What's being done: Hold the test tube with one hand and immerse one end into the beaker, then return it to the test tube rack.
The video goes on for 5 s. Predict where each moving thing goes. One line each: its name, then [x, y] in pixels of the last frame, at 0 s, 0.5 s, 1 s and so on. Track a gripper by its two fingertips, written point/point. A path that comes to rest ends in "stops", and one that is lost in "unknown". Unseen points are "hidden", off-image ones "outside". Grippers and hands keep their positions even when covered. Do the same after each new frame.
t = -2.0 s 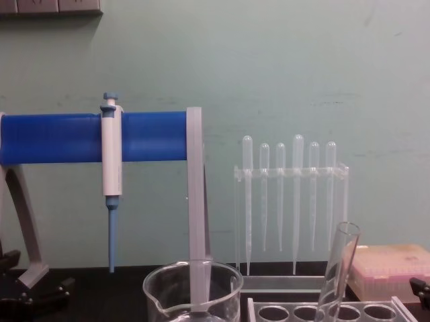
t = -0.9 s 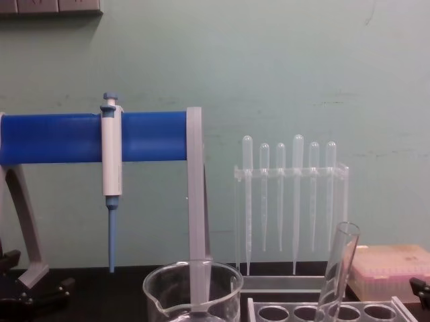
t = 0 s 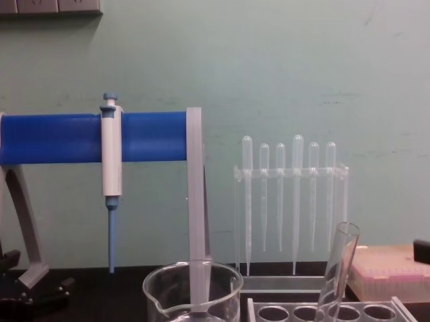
glass test tube with liquid: [331, 296] [331, 296] [331, 296] [331, 296] [330, 296] [329, 295] [329, 290] [331, 243] [327, 182] [322, 157] [321, 157]
robot's right gripper: [419, 252]/outside [407, 296]/[419, 253] [344, 291]/[358, 247] [317, 293]/[334, 251] [319, 286]/[333, 254] [326, 274]/[332, 262] [329, 264]/[333, 254] [330, 196]/[334, 189] [326, 130]/[330, 125] [320, 104]/[325, 100] [320, 104]/[324, 100]

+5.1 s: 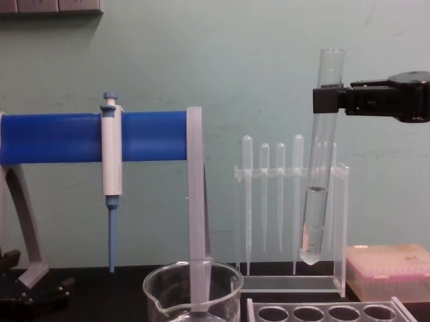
glass test tube with liquid: [321, 157] [321, 157] [321, 157] [321, 157] [321, 157] [321, 157] [321, 157] [321, 157] [321, 157] [321, 157] [304, 154]
robot's right gripper: [320, 104]/[324, 100] [320, 104]/[324, 100] [320, 105]/[324, 101] [320, 105]/[324, 101] [320, 105]/[324, 101] [320, 105]/[324, 101] [320, 105]/[324, 101] [320, 105]/[324, 101] [320, 105]/[324, 101] [320, 105]/[324, 101] [305, 100]/[310, 96]

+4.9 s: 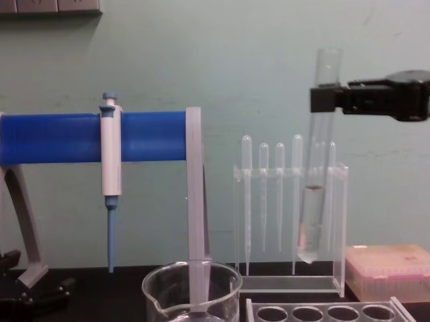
glass test tube with liquid: [318, 155] [246, 149] [210, 189] [200, 258] [202, 283] [204, 279] stops
robot's right gripper: [317, 104]/[322, 100] [241, 92]/[248, 88] [201, 125]/[209, 121] [191, 217]/[198, 209] [193, 252]/[201, 242] [195, 245]/[203, 236] stops

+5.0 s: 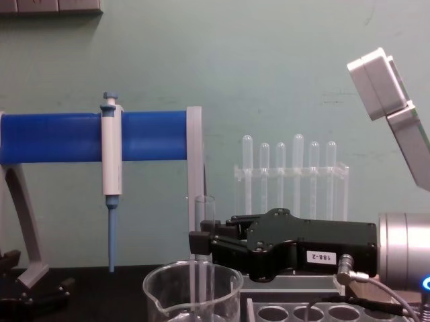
glass test tube with liquid: [205, 277] [205, 277] [205, 277] [205, 277] [205, 277] [205, 277] [205, 277] [201, 222] [196, 166] [241, 135] [306, 166]
robot's right gripper: [196, 243]/[204, 233] [196, 243]/[204, 233] [196, 243]/[204, 233] [196, 243]/[204, 233] [196, 243]/[204, 233] [196, 243]/[204, 233] [196, 243]/[204, 233] [193, 227]/[201, 218] [189, 128]/[197, 121] [229, 79]/[237, 73] [305, 116]/[311, 109]

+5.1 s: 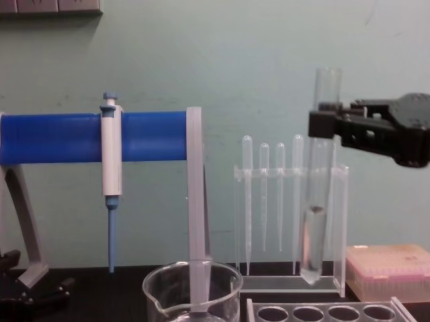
glass test tube with liquid: [320, 175] [331, 217] [335, 231] [333, 246] [330, 261] [327, 276] [325, 289] [329, 294] [332, 297] stops
robot's right gripper: [315, 127]/[321, 119] [326, 170]/[332, 161] [333, 186]/[339, 177] [326, 196]/[332, 187] [325, 222]/[331, 213] [322, 254]/[328, 243] [320, 262]/[327, 252] [314, 267]/[328, 244] [326, 187]/[356, 155] [401, 181]/outside [411, 233]/outside

